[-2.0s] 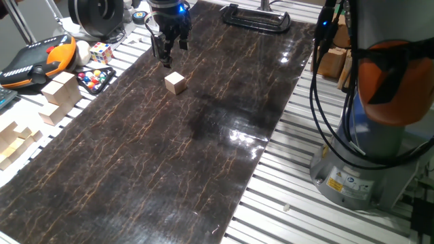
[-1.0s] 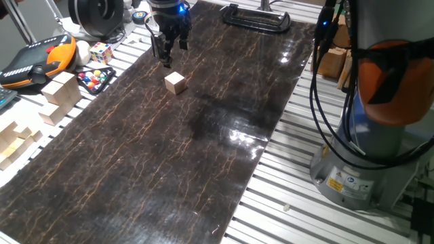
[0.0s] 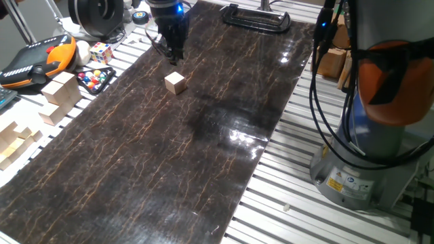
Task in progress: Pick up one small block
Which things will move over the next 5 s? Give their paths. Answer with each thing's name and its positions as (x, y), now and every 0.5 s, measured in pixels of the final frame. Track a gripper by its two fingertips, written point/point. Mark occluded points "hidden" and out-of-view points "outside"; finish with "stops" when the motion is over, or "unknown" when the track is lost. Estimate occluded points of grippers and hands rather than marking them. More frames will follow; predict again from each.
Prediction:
gripper: (175, 63)/(180, 58) (177, 61)/(177, 61) (173, 63)/(173, 63) (174, 67)/(174, 67) (177, 68)/(177, 68) (179, 72)/(179, 72) (179, 72)/(179, 72) (178, 72)/(178, 72) (176, 75)/(180, 72) (171, 78)/(183, 69) (167, 80)/(185, 67)

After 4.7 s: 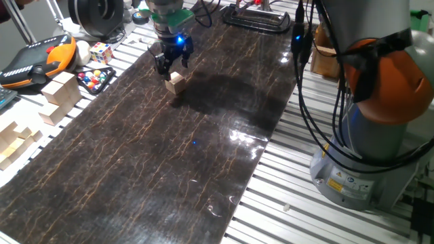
small wooden block: (176, 83) (176, 83) (177, 83) (177, 83) (177, 83) (177, 81) (177, 78) (177, 75) (177, 73) (175, 74) (173, 75)
gripper: (169, 79)/(184, 68) (167, 81)/(185, 68) (167, 85)/(185, 72) (166, 87)/(184, 75) (166, 88)/(183, 76) (169, 87)/(182, 79) (171, 85)/(181, 78) (170, 80)/(181, 72) (169, 76)/(180, 68) (167, 78)/(177, 69) (165, 79)/(175, 70)

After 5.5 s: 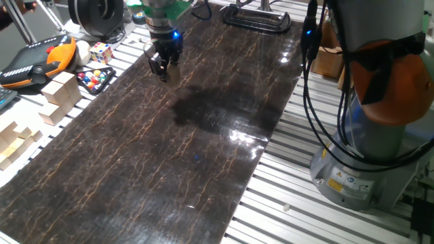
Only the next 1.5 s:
small wooden block: (172, 75) (174, 72) (174, 65) (173, 64)
gripper: (165, 80)/(174, 70) (166, 77)/(175, 67) (167, 70)/(176, 60) (167, 69)/(175, 58)

